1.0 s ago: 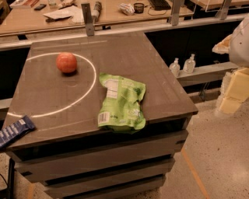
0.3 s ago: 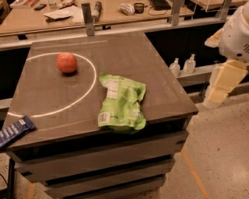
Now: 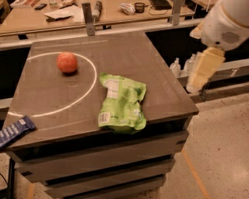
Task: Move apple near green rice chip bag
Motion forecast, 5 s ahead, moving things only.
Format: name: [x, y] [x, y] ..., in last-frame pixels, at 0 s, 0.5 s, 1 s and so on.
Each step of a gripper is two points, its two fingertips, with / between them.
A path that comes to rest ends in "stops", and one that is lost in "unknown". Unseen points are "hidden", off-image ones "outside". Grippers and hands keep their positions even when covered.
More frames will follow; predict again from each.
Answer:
red apple: [67, 63] [67, 63] [67, 63] [67, 63] [67, 63] [66, 63] [64, 65] [63, 66] [63, 68] [77, 59] [91, 51]
robot gripper: [191, 90]/[191, 35] [158, 68]/[161, 22] [125, 60]/[132, 20] [100, 58]/[110, 24] [85, 62]/[96, 31] [74, 66]/[85, 38] [67, 67]/[75, 46] [59, 69]/[65, 53] [58, 71]/[62, 57] [72, 63]/[76, 48] [87, 55]/[89, 39]

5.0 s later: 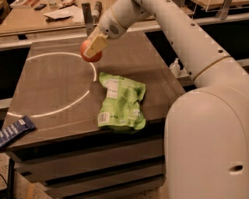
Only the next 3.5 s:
red apple: [91, 51] [110, 52] [126, 57] [135, 61] [134, 66] stops
robot gripper: [87, 55]/[89, 39] [106, 56]/[109, 41] [122, 59]/[125, 45] [132, 64]/[135, 51] [130, 68]/[133, 54] [132, 74]/[135, 49] [141, 77]/[142, 47] [149, 79]/[149, 48]

